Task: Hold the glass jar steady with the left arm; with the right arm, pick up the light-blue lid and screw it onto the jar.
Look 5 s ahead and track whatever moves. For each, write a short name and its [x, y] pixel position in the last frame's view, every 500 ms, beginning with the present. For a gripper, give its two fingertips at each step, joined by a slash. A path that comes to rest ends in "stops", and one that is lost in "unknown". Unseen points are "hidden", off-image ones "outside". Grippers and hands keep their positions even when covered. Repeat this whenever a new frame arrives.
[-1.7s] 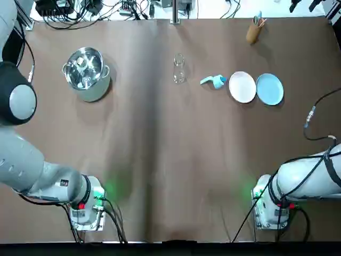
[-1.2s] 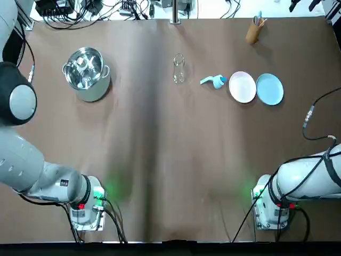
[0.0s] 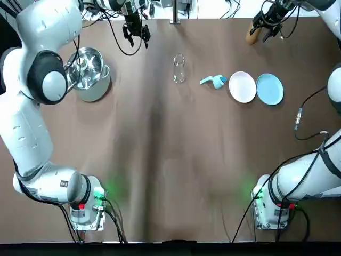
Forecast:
light-blue lid with strap: [216, 81] [216, 81] [216, 81] [216, 81] [216, 81] [216, 81] [216, 81] [216, 81] [216, 81] [216, 81] [219, 74]
left black gripper: [133, 46]/[147, 49] [143, 48]/[152, 49] [153, 50]/[158, 49] [162, 55]/[164, 49] [167, 72]/[170, 58] [171, 80]/[172, 63] [173, 80]/[174, 63] [176, 80]/[176, 63] [178, 82]/[179, 65] [180, 83]/[180, 69] [180, 83]/[180, 70]
right black gripper: [250, 35]/[263, 42] [241, 46]/[252, 54] [231, 57]/[241, 66] [223, 68]/[232, 77] [219, 73]/[228, 82] [218, 74]/[226, 84] [216, 75]/[225, 85] [215, 76]/[224, 86] [215, 77]/[223, 87] [216, 78]/[222, 86] [219, 71]/[225, 79]

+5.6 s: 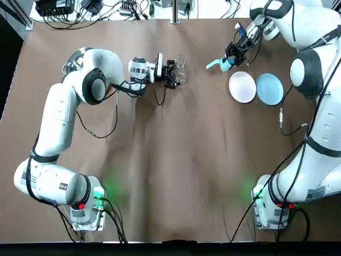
light-blue lid with strap: [223, 64] [233, 48] [231, 39] [221, 31] [200, 37] [184, 44] [181, 51] [180, 54] [180, 57] stops
right black gripper: [223, 61]/[230, 69] [233, 44]/[242, 52] [229, 36]/[240, 43] [217, 27]/[228, 35] [196, 33]/[207, 40] [180, 41]/[191, 47] [176, 49]/[186, 55] [176, 51]/[186, 57] [176, 53]/[186, 59] stops

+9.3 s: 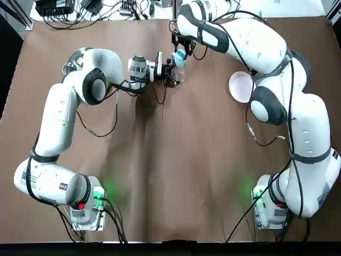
right black gripper: [175, 52]/[184, 59] [177, 51]/[183, 60] [178, 50]/[182, 60] [180, 50]/[181, 60] [183, 50]/[183, 61] [184, 50]/[185, 62] [185, 50]/[186, 61] [186, 50]/[187, 61] [184, 50]/[185, 61] stops

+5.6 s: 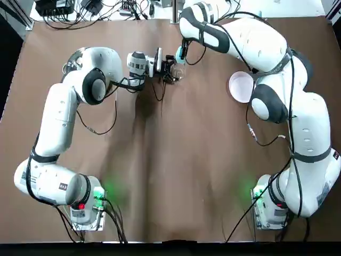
right black gripper: [181, 49]/[182, 60] [181, 48]/[180, 58] [181, 48]/[179, 58] [182, 46]/[179, 59] [187, 36]/[188, 50] [192, 25]/[197, 42] [212, 22]/[221, 35] [233, 19]/[247, 29] [250, 22]/[266, 27] [263, 15]/[279, 18] [268, 12]/[284, 14]

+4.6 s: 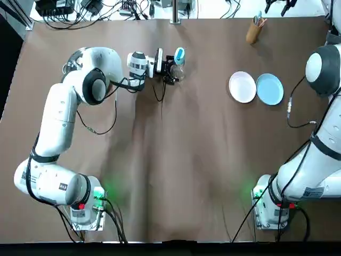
light-blue lid with strap: [180, 55] [180, 55] [180, 55] [179, 55] [178, 55] [177, 52] [176, 50] stops
left black gripper: [178, 80]/[180, 66] [178, 80]/[180, 66] [178, 80]/[180, 66] [178, 80]/[180, 66] [178, 80]/[179, 66] [176, 78]/[178, 64] [170, 72]/[173, 57] [163, 64]/[166, 47] [157, 54]/[158, 45] [147, 47]/[150, 44] [131, 46]/[133, 43]
right black gripper: [266, 13]/[282, 16] [268, 12]/[285, 14] [269, 12]/[285, 14] [269, 11]/[286, 13] [271, 8]/[288, 10] [274, 4]/[291, 6] [275, 3]/[293, 5] [277, 1]/[294, 3] outside [284, 2]/[303, 4] [286, 2]/[305, 3]

